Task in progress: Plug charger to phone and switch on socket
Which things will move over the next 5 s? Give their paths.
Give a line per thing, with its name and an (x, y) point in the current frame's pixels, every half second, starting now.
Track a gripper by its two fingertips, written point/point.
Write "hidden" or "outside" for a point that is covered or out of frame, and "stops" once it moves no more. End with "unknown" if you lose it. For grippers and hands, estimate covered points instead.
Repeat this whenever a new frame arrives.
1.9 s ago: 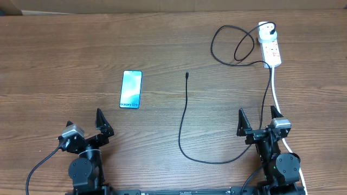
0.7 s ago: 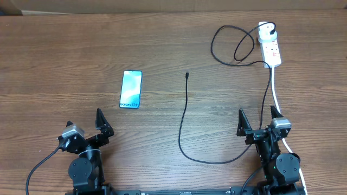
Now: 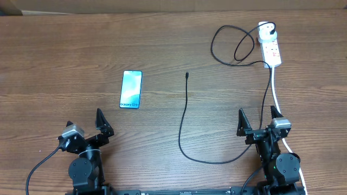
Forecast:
robot's left gripper: (71, 122)/(97, 111) (71, 122)/(97, 111) (73, 121)/(98, 111) (73, 119)/(101, 110) (69, 104)/(100, 97) (73, 86)/(105, 83) (88, 75)/(119, 75) (111, 73)/(139, 77) (117, 80)/(141, 81) (117, 85)/(140, 87) (120, 89)/(140, 91)
robot's right gripper: (242, 110)/(271, 107) (242, 110)/(271, 107) (242, 110)/(271, 107) (242, 110)/(271, 107) (242, 110)/(271, 107) (242, 110)/(272, 105) (238, 93)/(269, 86) (230, 86)/(259, 81) stops

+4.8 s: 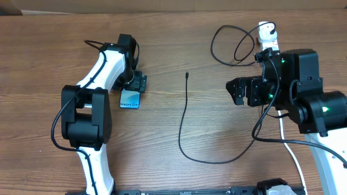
blue-screen smartphone: (131, 89) (131, 89) (131, 89) (131, 89) (127, 88) (122, 87) stops
robot's left gripper: (119, 89)/(141, 90) (121, 89)/(139, 91) (121, 89)/(139, 90) (122, 90)/(140, 91) (123, 91)/(139, 91) (121, 86)/(137, 86) (119, 80)/(137, 78) (113, 82)/(135, 77) (110, 82)/(131, 78) (111, 86)/(134, 83) (108, 86)/(130, 84)

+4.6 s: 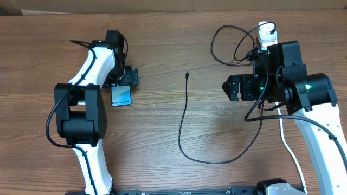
blue-screen smartphone: (121, 87) (121, 87) (121, 87) (121, 90) (121, 94) (122, 92) (127, 94) (138, 97) (151, 94) (159, 87) (160, 86)
robot's left gripper: (111, 87)/(133, 84) (109, 87)/(131, 84) (112, 87)/(129, 85) (113, 88)/(128, 86) (113, 94)/(129, 91) (114, 92)/(129, 88) (121, 94)/(136, 89) (134, 102)/(147, 93) (147, 100)/(157, 87) (156, 92)/(163, 75) (157, 90)/(163, 74)
robot's right gripper: (225, 88)/(252, 84) (225, 87)/(252, 84) (225, 87)/(252, 84) (225, 86)/(252, 82) (225, 85)/(252, 82) (225, 85)/(252, 82) (224, 86)/(251, 82) (221, 88)/(247, 84) (221, 91)/(246, 88) (221, 91)/(246, 88) (216, 91)/(240, 88)

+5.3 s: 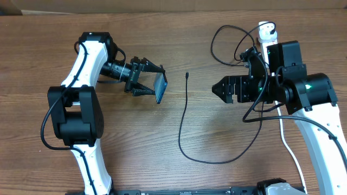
blue-screen smartphone: (160, 86) (161, 84) (162, 83) (162, 83) (162, 82) hidden hidden hidden (161, 81) (173, 77) (197, 64)
robot's left gripper: (157, 90)/(163, 73) (158, 88)/(163, 71) (159, 88)/(163, 70) (159, 87)/(163, 70) (159, 87)/(163, 69) (159, 87)/(163, 69) (159, 86)/(163, 69) (159, 86)/(163, 69) (158, 85)/(163, 68) (158, 86)/(164, 63) (150, 77)/(154, 56)
robot's right gripper: (215, 90)/(238, 87) (213, 89)/(236, 88) (211, 89)/(234, 89) (181, 88)/(202, 82) (162, 87)/(185, 84) (155, 85)/(172, 85) (156, 86)/(169, 86) (160, 86)/(165, 86) (165, 85)/(165, 85) (176, 81)/(176, 81) (203, 64)/(203, 64)

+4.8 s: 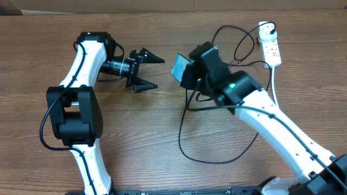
blue-screen smartphone: (188, 72) (209, 51) (205, 50) (201, 49) (195, 47) (180, 46) (165, 49) (155, 54) (154, 55) (149, 59) (145, 61)
robot's left gripper: (157, 84)/(162, 61) (136, 61)/(138, 44) (102, 67)/(121, 61) (125, 66)/(133, 61) (151, 68)/(152, 59) (150, 65)/(148, 50) (148, 60)/(145, 48) (145, 58)/(142, 47) (144, 57)/(142, 47) (139, 54)/(137, 46) (137, 52)/(136, 47)
robot's right gripper: (189, 75)/(189, 75) (214, 57)/(214, 57) (210, 59)/(210, 59) (209, 60)/(209, 60) (206, 51)/(206, 51) (186, 52)/(186, 52) (177, 50)/(177, 50) (161, 58)/(161, 58) (160, 61)/(160, 61) (155, 65)/(155, 65) (152, 68)/(152, 68)

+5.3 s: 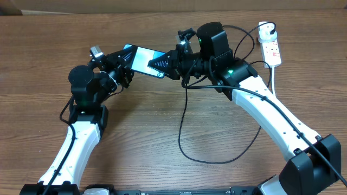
blue-screen smartphone: (144, 61) (143, 62) (142, 65) (141, 73) (140, 81) (136, 82) (134, 81) (133, 84) (130, 83) (126, 81) (123, 86)
robot's left gripper: (137, 51)/(136, 49) (137, 51)/(137, 50) (137, 50)/(137, 50) (132, 54)/(132, 53) (136, 67)/(136, 67) (136, 74)/(136, 73) (128, 71)/(128, 71) (132, 75)/(132, 75) (129, 74)/(129, 74) (116, 74)/(116, 74) (111, 81)/(111, 81)
robot's right gripper: (152, 69)/(152, 69) (152, 72)/(153, 73) (149, 74)/(157, 79) (181, 58)/(188, 63) (199, 75)/(202, 76) (202, 80)/(203, 80) (200, 83)/(202, 84) (189, 81)/(192, 81) (189, 76)/(195, 75) (187, 73)/(193, 72) (186, 78)/(191, 76)

